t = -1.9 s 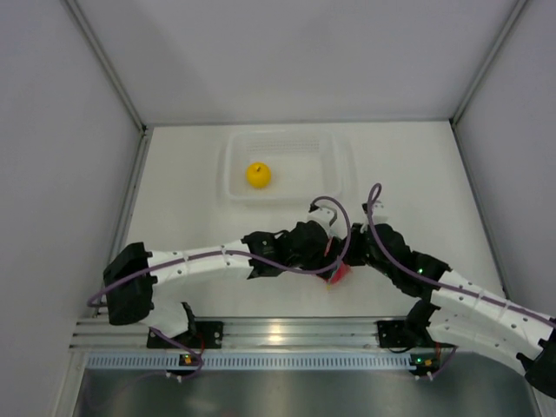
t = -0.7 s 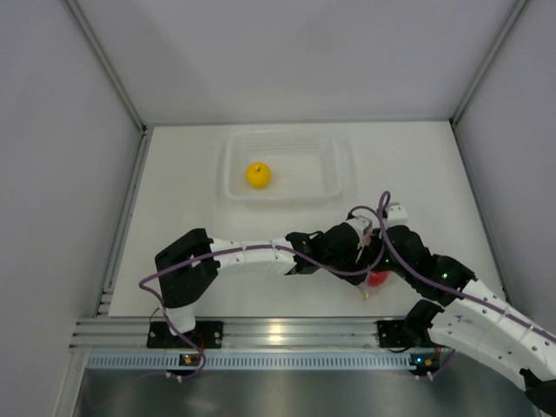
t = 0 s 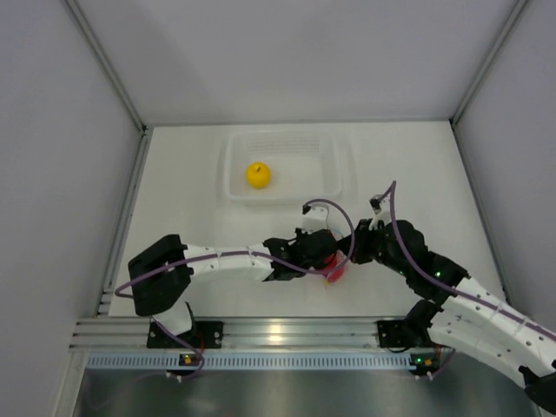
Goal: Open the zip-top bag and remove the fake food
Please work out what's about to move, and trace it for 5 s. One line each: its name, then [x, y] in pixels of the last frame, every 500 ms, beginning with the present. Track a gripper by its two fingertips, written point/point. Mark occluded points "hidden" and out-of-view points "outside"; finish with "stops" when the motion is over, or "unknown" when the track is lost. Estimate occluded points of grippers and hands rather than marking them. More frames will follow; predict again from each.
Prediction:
red fake fruit: [334, 270] [292, 277] [302, 273] [319, 274] [326, 269] [329, 264] [333, 263] hidden hidden [328, 250] [329, 250]
fake watermelon slice: [331, 258] [294, 266] [297, 274] [305, 274] [311, 271] [313, 266] hidden hidden [311, 248] [313, 254] [309, 259]
clear zip-top bag: [334, 261] [297, 268] [304, 268] [312, 269] [317, 267] [320, 264] stops
robot's left gripper: [319, 249]/[319, 249] [292, 239]/[292, 239] [304, 257]/[316, 262] [305, 262]/[323, 271] [305, 264]/[329, 278] [309, 262]/[333, 274] [314, 257]/[337, 266] [312, 254]/[339, 265] [315, 253]/[338, 263] stops
robot's right gripper: [336, 243]/[336, 243] [321, 247]/[321, 247] [327, 242]/[327, 242] [331, 243]/[331, 243] [334, 245]/[334, 245] [336, 246]/[336, 246] [336, 251]/[336, 251] [339, 253]/[339, 253] [339, 253]/[339, 253] [341, 237]/[341, 237] [341, 239]/[341, 239]

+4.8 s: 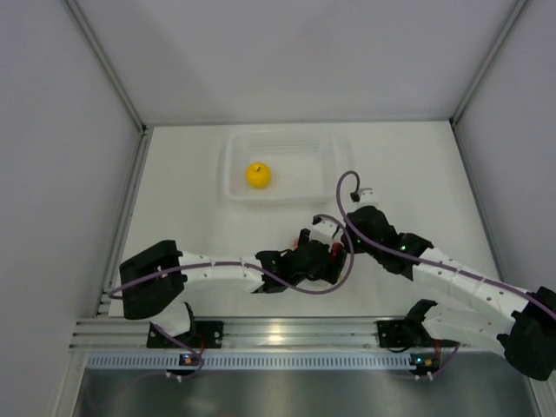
red fake fruit: [329, 252] [329, 248] [328, 243] [317, 224] [300, 184] [293, 174] [292, 175] [282, 185] stops
fake watermelon slice: [308, 256] [309, 263] [310, 269] [313, 268] [319, 259] [323, 263] [325, 269] [328, 261] [335, 259] [341, 259] [344, 260]
clear zip-top bag: [321, 259] [321, 262] [320, 265] [321, 263] [325, 257] [328, 261] [329, 267] [332, 259] [339, 258] [345, 257] [347, 258]
robot's left gripper: [319, 254]/[342, 266] [313, 252]/[336, 262] [317, 248]/[339, 256] [306, 229]/[329, 233] [285, 184]/[310, 181] [280, 181]/[304, 180] [280, 179]/[308, 178] [289, 185]/[315, 187] [336, 235]/[344, 238] [341, 249]/[348, 251] [335, 250]/[346, 254]
robot's right gripper: [343, 237]/[343, 237] [339, 248]/[339, 248] [336, 250]/[336, 250] [339, 246]/[339, 246] [344, 245]/[344, 245] [346, 252]/[346, 252] [345, 254]/[345, 254] [346, 244]/[346, 244] [351, 240]/[351, 240] [353, 241]/[353, 241] [360, 243]/[360, 243]

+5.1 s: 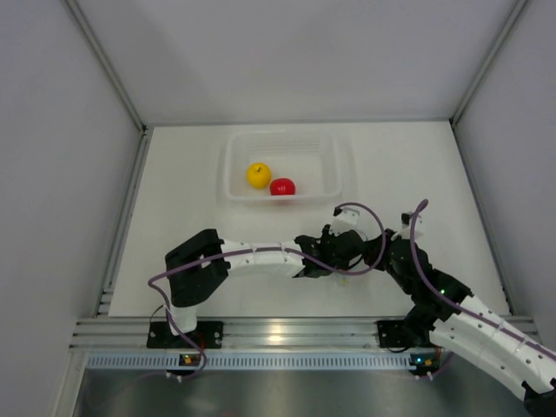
fake watermelon slice: hidden hidden hidden hidden hidden [330, 258] [330, 257] [330, 256] hidden [331, 239] [339, 246]
clear zip-top bag: [347, 258] [343, 259] [339, 259] [336, 258] [334, 257] [332, 258] [331, 258] [326, 257] [324, 253] [331, 246] [339, 250]
robot's left gripper: [332, 251]/[344, 255] [322, 250]/[338, 257] [316, 248]/[335, 256] [309, 247]/[329, 255] [302, 245]/[325, 256] [306, 248]/[330, 258] [308, 249]/[328, 257] [306, 251]/[326, 258] [301, 248]/[323, 252] [312, 248]/[333, 253] [320, 257]/[341, 264]
robot's right gripper: [360, 243]/[360, 243] [361, 245]/[361, 245] [361, 245]/[361, 245] [354, 246]/[354, 246] [349, 243]/[349, 243] [350, 246]/[350, 246] [348, 248]/[348, 248] [338, 246]/[338, 246] [334, 244]/[334, 244] [344, 234]/[344, 234] [351, 232]/[351, 232]

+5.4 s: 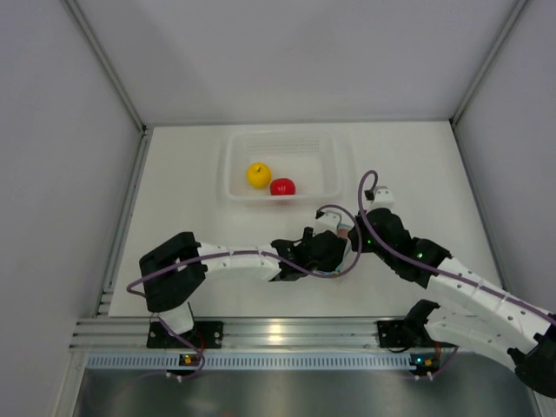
fake watermelon slice: [338, 247] [335, 245] [332, 244] [330, 247] [329, 248] [330, 245] [332, 244] [327, 241] [320, 233] [314, 230] [308, 227]
clear zip-top bag: [337, 250] [335, 250] [332, 250] [330, 253] [329, 254] [330, 251] [332, 249] [327, 249] [321, 246] [316, 242] [313, 237]
robot's left gripper: [319, 256]/[340, 263] [317, 254]/[338, 261] [313, 255]/[334, 262] [309, 257]/[330, 266] [306, 256]/[327, 265] [309, 253]/[330, 262] [314, 253]/[335, 262] [306, 249]/[328, 257] [296, 240]/[319, 243] [294, 238]/[317, 239] [295, 238]/[316, 235]
robot's right gripper: [351, 232]/[351, 232] [351, 233]/[351, 233] [343, 237]/[344, 236] [333, 245]/[341, 242] [333, 250]/[336, 248] [341, 238]/[341, 238] [342, 234]/[345, 233] [333, 244]/[341, 242] [323, 252]/[323, 252] [324, 249]/[324, 249] [327, 247]/[327, 247]

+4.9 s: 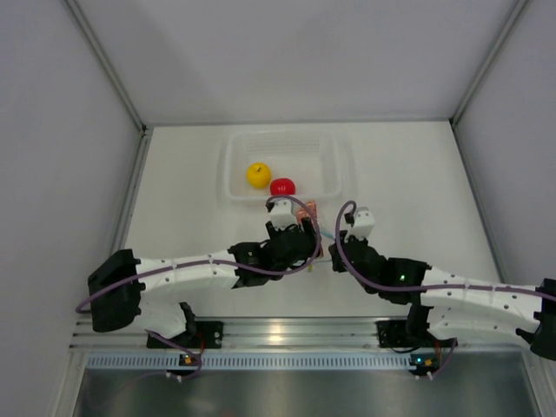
fake watermelon slice: [310, 228] [302, 223] [307, 223] [308, 229] [308, 229] [309, 227] [319, 236] [325, 247] [326, 255] [329, 266] [321, 270]
clear zip-top bag: [314, 238] [308, 235] [311, 233] [307, 238] [306, 239] [307, 237] [322, 235] [329, 239] [329, 242] [329, 240] [324, 245]
robot's left gripper: [296, 238]/[318, 236] [291, 235]/[310, 229] [300, 237]/[317, 229] [303, 244]/[317, 237] [305, 244]/[318, 235] [306, 240]/[317, 231] [319, 253]/[329, 245] [318, 256]/[332, 253] [315, 262]/[332, 264] [316, 272]/[333, 278] [305, 272]/[322, 280]
robot's right gripper: [330, 247]/[330, 247] [321, 248]/[321, 248] [328, 243]/[328, 243] [323, 239]/[323, 239] [317, 239]/[317, 239] [312, 239]/[312, 239] [334, 223]/[334, 223] [337, 225]/[337, 225] [347, 223]/[347, 223] [348, 219]/[348, 219] [337, 237]/[337, 237]

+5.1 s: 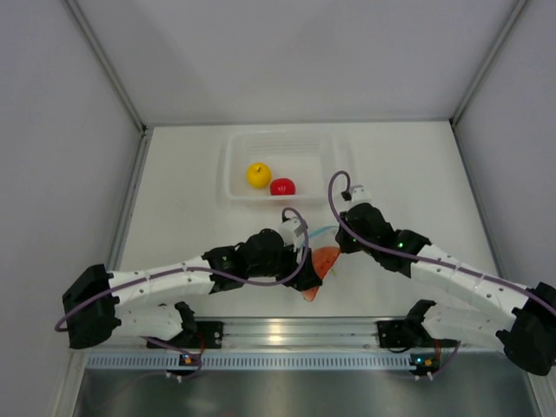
fake watermelon slice: [319, 271] [328, 268] [329, 258] [327, 246] [324, 244] [326, 246] [330, 251] [329, 260] [318, 249] [305, 240] [290, 192]
clear zip-top bag: [322, 246] [328, 242] [328, 240] [324, 238] [325, 243] [324, 249] [328, 253] [330, 253] [330, 247] [334, 245] [341, 248]
robot's left gripper: [305, 273]/[321, 281] [314, 271]/[328, 280] [316, 265]/[329, 275] [320, 249]/[331, 257] [317, 249]/[330, 252] [323, 254]/[336, 256] [326, 258]/[339, 259] [330, 261]/[343, 263] [322, 253]/[334, 254] [308, 243]/[319, 242] [277, 184]/[295, 179]
robot's right gripper: [336, 238]/[336, 238] [343, 231]/[343, 231] [343, 227]/[343, 227] [337, 231]/[337, 231] [335, 234]/[335, 234] [328, 247]/[328, 247] [331, 249]/[331, 249] [324, 246]/[324, 246] [335, 243]/[335, 243] [343, 239]/[343, 239] [358, 242]/[358, 242]

